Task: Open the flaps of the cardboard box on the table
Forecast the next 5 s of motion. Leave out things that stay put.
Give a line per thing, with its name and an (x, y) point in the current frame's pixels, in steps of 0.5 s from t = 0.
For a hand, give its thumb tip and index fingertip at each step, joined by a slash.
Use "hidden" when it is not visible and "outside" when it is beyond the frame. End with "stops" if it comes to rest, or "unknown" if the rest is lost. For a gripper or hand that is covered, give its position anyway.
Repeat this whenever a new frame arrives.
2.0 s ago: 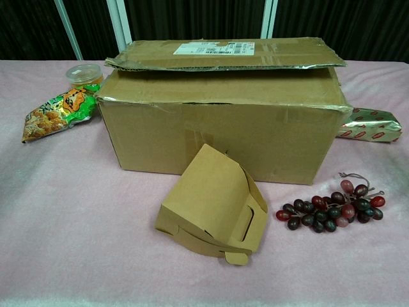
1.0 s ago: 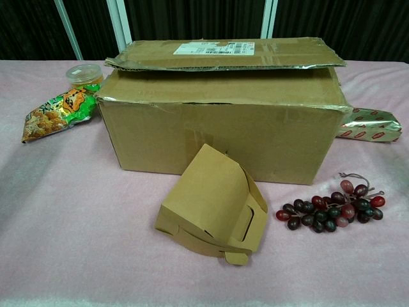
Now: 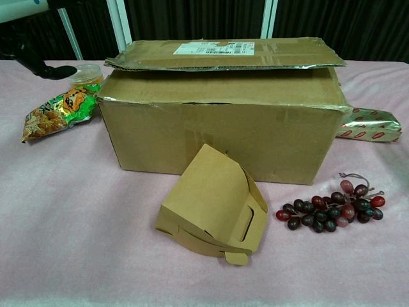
large cardboard box: (224, 107) (224, 107) (224, 107) (225, 95) (224, 94) (224, 97) (224, 107) stops
left robot hand: (75, 70)/(102, 6) (116, 78)/(144, 15) (139, 72)/(170, 18) (152, 22)/(176, 0) outside outside outside outside outside outside outside
right robot hand: outside outside outside outside outside outside outside outside outside (299, 5)/(273, 3) (294, 15)/(270, 17)

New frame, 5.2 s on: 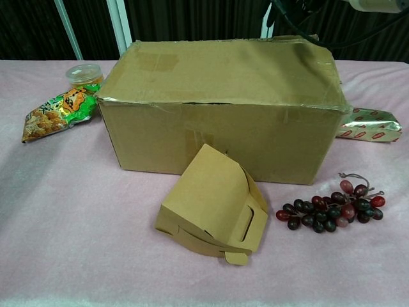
large cardboard box: (224, 109) (224, 109) (224, 109) (224, 108) (224, 99) (214, 94) (199, 97) (191, 98) (186, 99) (182, 101) (177, 117)
small kraft box with handle: (212, 206) (212, 206) (212, 206) (212, 206) (212, 207) (209, 209) (203, 215) (200, 219) (199, 223) (195, 229) (194, 230)
right robot hand: (291, 20)/(268, 25) (287, 32)/(270, 26) (285, 36)/(268, 30) (286, 35)/(266, 30) (275, 20)/(260, 16) outside outside outside outside outside outside

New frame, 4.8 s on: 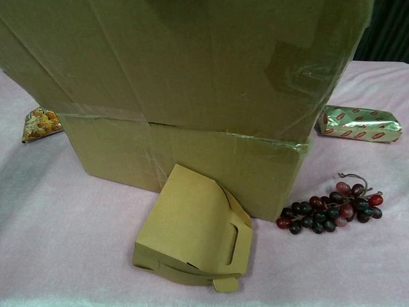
large cardboard box: (181, 102) (170, 147) (166, 165) (166, 165) (166, 165) (166, 165) (166, 165) (166, 165) (162, 164) (156, 160) (154, 156)
left robot hand: outside outside outside outside outside (143, 32)/(186, 46) (200, 79)/(220, 104) (206, 101)/(202, 124) (194, 78)/(187, 102) (148, 27)/(151, 50) (89, 0)/(95, 10)
right robot hand: outside (204, 0)/(184, 14) (260, 20)/(254, 6) outside outside outside outside outside outside outside outside

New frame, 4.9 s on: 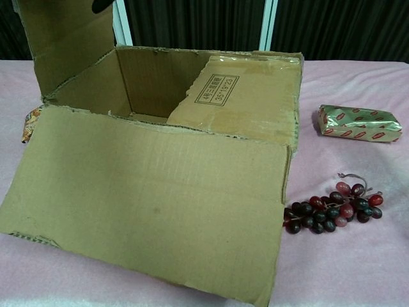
large cardboard box: (154, 155) (156, 160) (157, 164) (157, 164) (157, 164) (157, 164) (157, 164) (157, 163) (158, 160) (159, 158) (159, 157)
right robot hand: outside outside outside outside (320, 13)/(300, 19) (248, 37)/(232, 55) (179, 69)/(170, 96) (192, 73)/(181, 87) (201, 40)/(187, 55) (230, 14)/(215, 23) (262, 2)/(248, 3)

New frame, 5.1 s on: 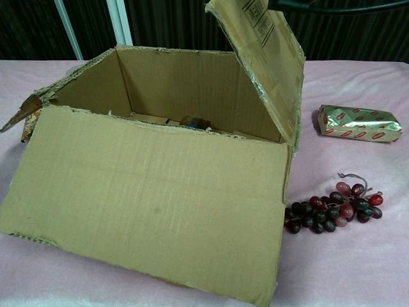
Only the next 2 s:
large cardboard box: (159, 157) (160, 159) (165, 158) (175, 156) (171, 162)

